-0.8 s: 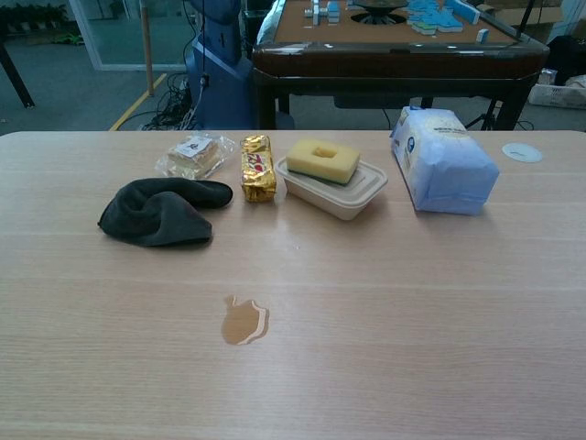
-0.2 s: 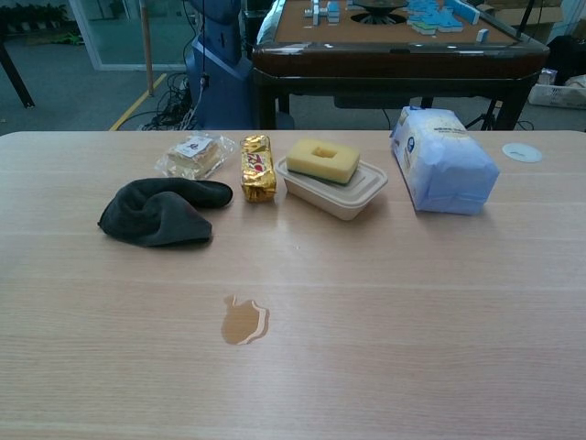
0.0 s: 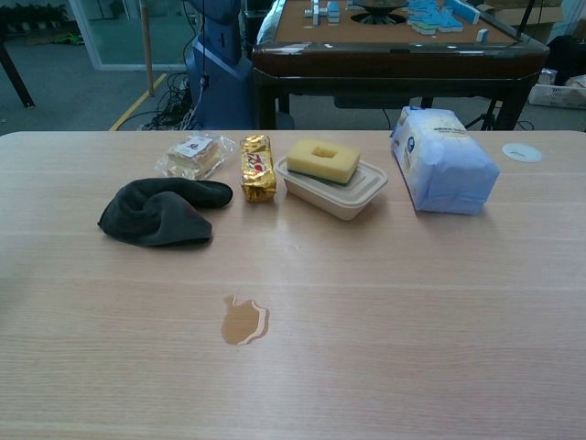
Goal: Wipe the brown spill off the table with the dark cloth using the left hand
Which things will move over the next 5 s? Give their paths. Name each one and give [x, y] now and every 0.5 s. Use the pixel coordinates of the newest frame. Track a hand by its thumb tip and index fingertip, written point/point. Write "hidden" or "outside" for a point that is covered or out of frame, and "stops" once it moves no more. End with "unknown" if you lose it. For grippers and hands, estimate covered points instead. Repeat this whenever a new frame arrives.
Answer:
dark cloth: [162, 211] [162, 211] [162, 211] [162, 211] [160, 214] [170, 250] [189, 303] [238, 337] [220, 318] [185, 311] [236, 364]
left robot hand: outside [53, 192]/[103, 111] [123, 205]/[169, 140] [151, 218]/[192, 163] [167, 221]/[187, 193] [186, 247]/[195, 219] [213, 301]/[217, 273] [267, 339]/[272, 309] [243, 315]/[252, 287] [211, 306]/[221, 280] [269, 365]/[282, 335]

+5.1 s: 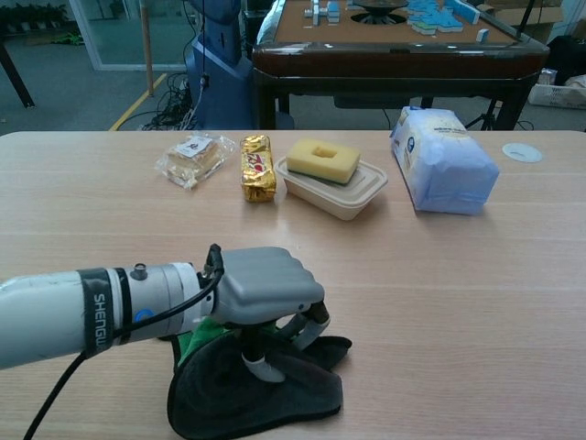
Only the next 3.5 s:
dark cloth: [249, 376] [218, 312] [174, 301] [216, 361] [187, 254] [188, 220] [201, 228] [201, 228]
left robot hand: [284, 379]/[297, 347] [244, 306]/[255, 280] [202, 298]/[213, 274] [246, 361]/[260, 335] [204, 243]/[210, 218] [181, 192]/[200, 145] [135, 194]/[167, 116] [73, 201]/[103, 112]

